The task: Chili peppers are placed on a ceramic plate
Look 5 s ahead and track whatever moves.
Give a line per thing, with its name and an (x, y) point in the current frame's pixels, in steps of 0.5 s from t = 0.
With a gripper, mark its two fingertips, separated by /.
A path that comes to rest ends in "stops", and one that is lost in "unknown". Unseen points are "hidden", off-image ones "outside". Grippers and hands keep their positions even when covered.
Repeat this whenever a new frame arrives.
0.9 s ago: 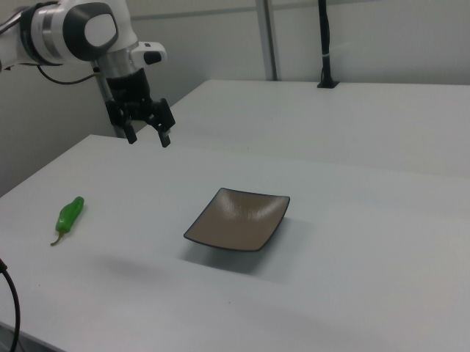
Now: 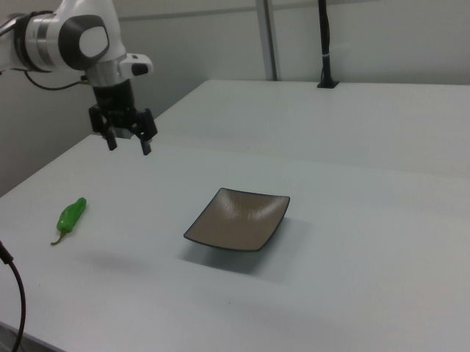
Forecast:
green chili pepper: (70, 218) (70, 218) (70, 218) (70, 218) (70, 218) (71, 215) (72, 209) (74, 200) (86, 165) (112, 151) (159, 166)
gripper: (148, 153)/(117, 149) (112, 162)/(79, 160) (97, 178)/(66, 176) (83, 199)/(56, 197) (79, 213)/(53, 212) (82, 217)/(57, 217) (77, 219)/(65, 219) (77, 203)/(65, 203) (78, 165)/(65, 165) (119, 140)/(104, 139) (179, 142)/(164, 140)

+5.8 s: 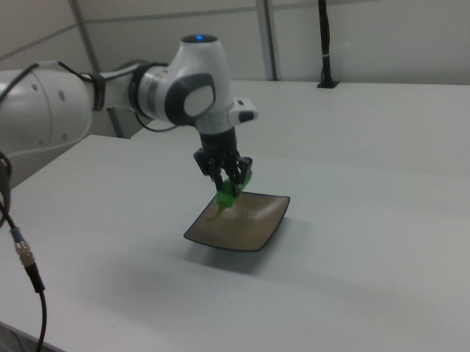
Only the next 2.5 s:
green chili pepper: (232, 191) (241, 207) (244, 213) stops
gripper: (236, 193)/(221, 190) (248, 215)/(234, 212) (249, 219)/(235, 215) (247, 220)/(233, 217) (250, 222)/(229, 217) (252, 214)/(224, 205)

